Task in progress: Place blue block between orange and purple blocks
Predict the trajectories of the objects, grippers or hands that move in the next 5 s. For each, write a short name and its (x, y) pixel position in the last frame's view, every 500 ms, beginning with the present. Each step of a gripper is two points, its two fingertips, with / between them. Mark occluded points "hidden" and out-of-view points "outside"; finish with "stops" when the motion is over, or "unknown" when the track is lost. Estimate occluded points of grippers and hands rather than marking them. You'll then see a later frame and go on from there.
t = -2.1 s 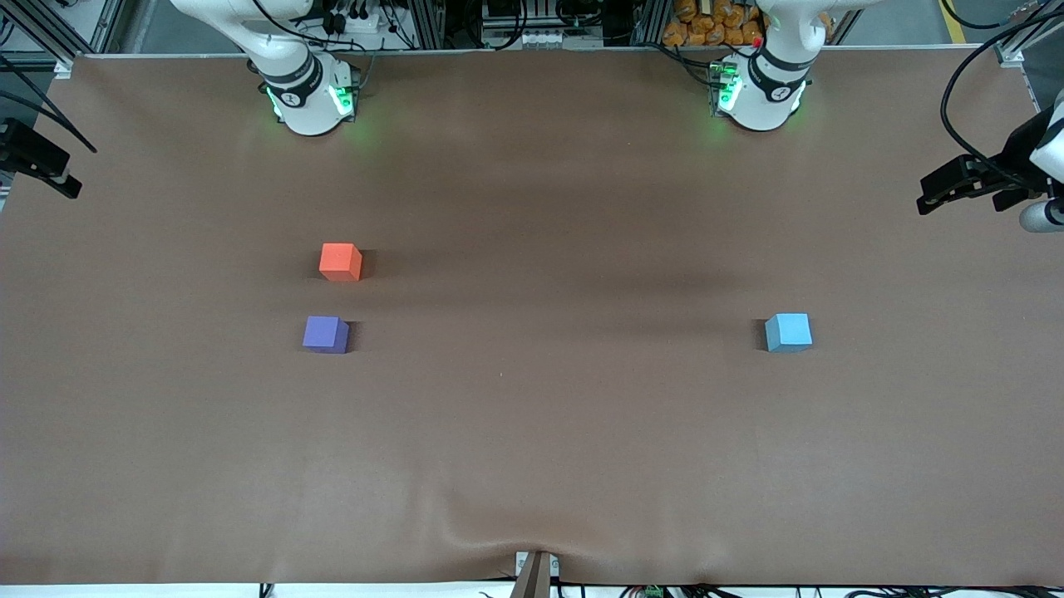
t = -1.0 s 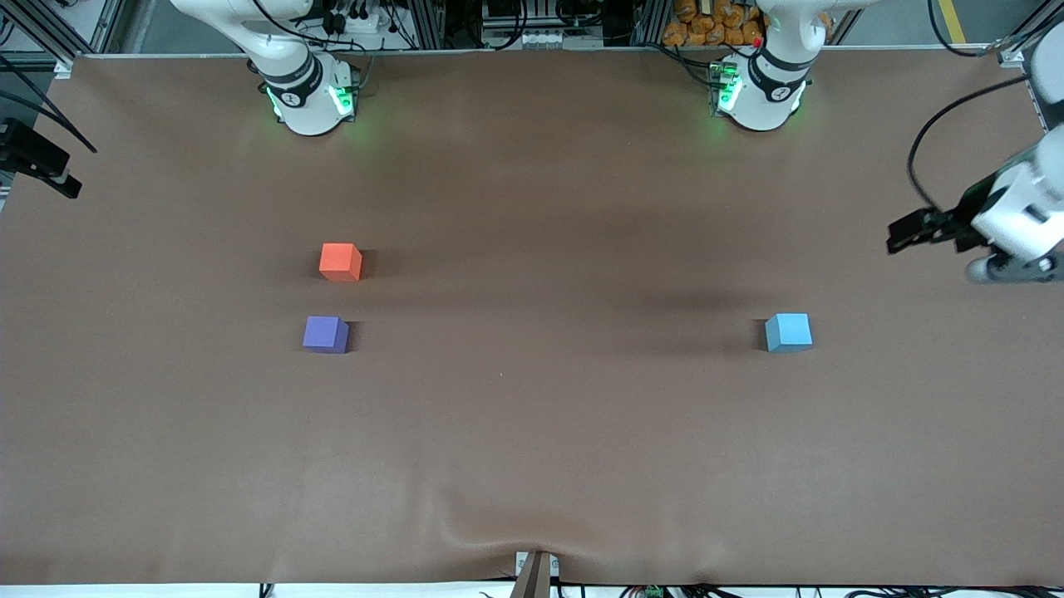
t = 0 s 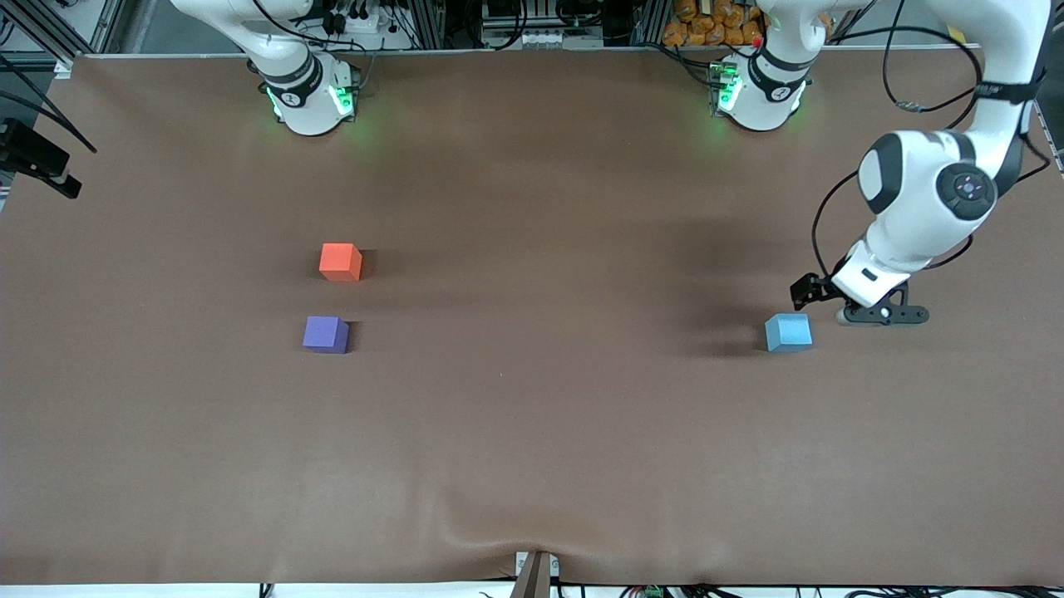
light blue block: (788, 332) (788, 332) (788, 332) (777, 335) (715, 352) hidden (498, 308) (490, 301) stops
robot's left gripper: (799, 307)/(847, 308) (780, 327)/(825, 328) (772, 332)/(815, 333) (773, 337)/(799, 338) (674, 342)/(700, 348) (539, 321)/(566, 325) (483, 299)/(508, 304) (464, 294)/(505, 300) (503, 282)/(557, 280) (692, 295)/(753, 276) (876, 277)/(941, 255)

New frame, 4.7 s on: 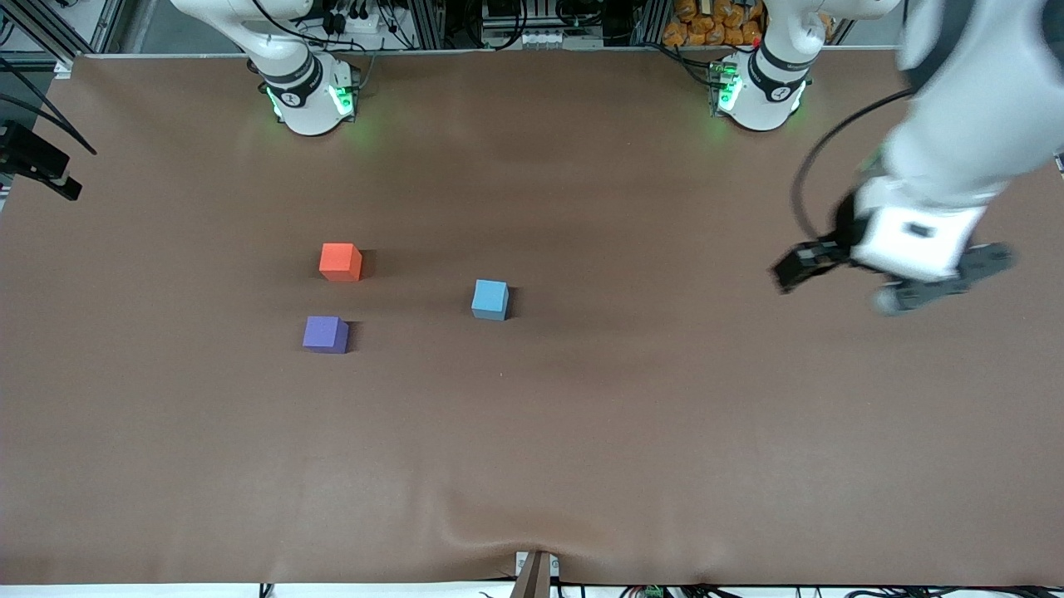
robot's left gripper: (785, 287)/(846, 262) (897, 266)/(962, 244) (922, 230)/(987, 212) (922, 228)/(985, 210) (926, 226)/(990, 208) (915, 224)/(980, 207) (900, 224)/(966, 208) stops
robot's right gripper: outside/(72, 194) (24, 219)/(95, 218) (108, 283)/(171, 279) (204, 307)/(261, 306) (301, 322)/(354, 326) (382, 340)/(431, 343) (442, 314)/(488, 311) (455, 311)/(499, 308) (464, 302)/(508, 300) (466, 298)/(507, 297) (476, 299)/(501, 300)

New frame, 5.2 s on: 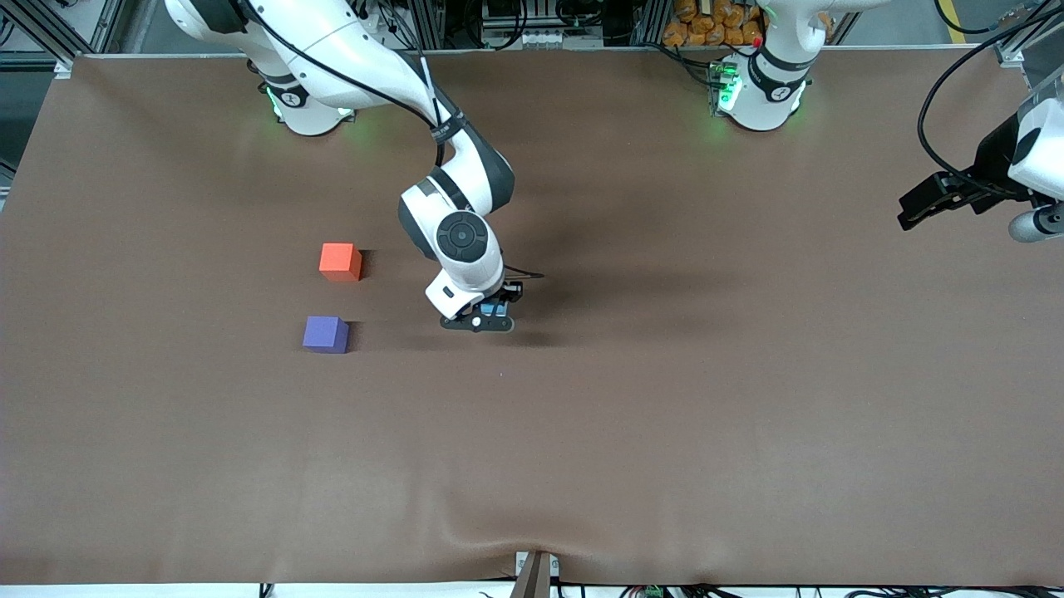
light blue block: (490, 301) (462, 323) (396, 318) (366, 305) (336, 291) (322, 285) (323, 287) (326, 289) (329, 292) stops
robot's right gripper: (476, 300)/(499, 301) (447, 313)/(472, 316) (375, 313)/(401, 316) (326, 291)/(351, 294) (297, 279)/(321, 281) (302, 280)/(326, 281) (303, 283)/(327, 283) (307, 286)/(330, 286) (310, 290)/(333, 290) stops

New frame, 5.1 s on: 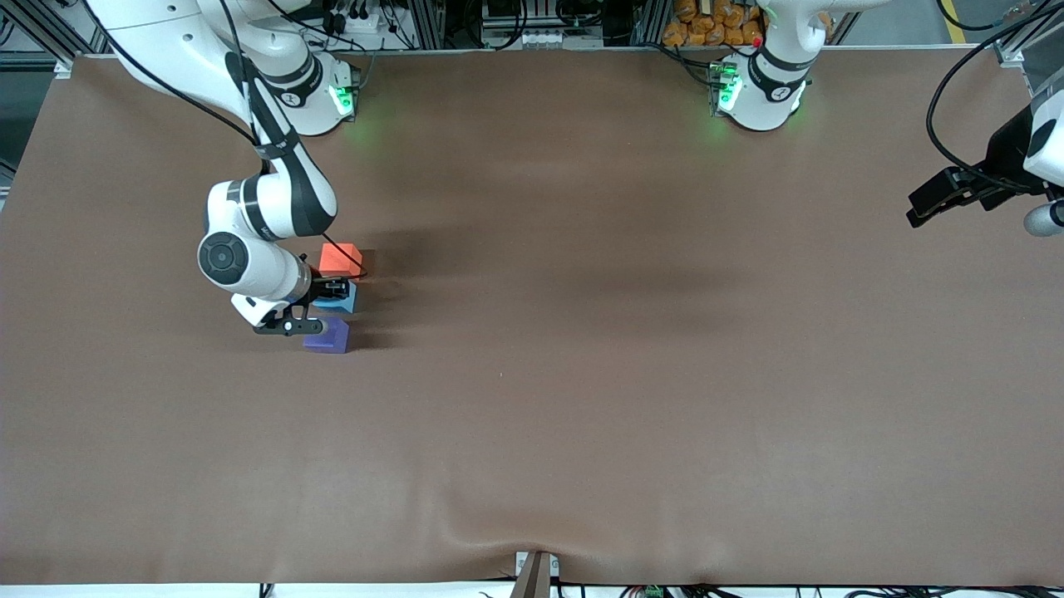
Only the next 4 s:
robot's right gripper: (317, 294)/(339, 293) (307, 292)/(346, 292) (289, 293)/(335, 291) (238, 317)/(291, 316) (163, 315)/(225, 316) (81, 261)/(151, 264) outside/(66, 189) (13, 172)/(89, 176) (5, 161)/(83, 165)

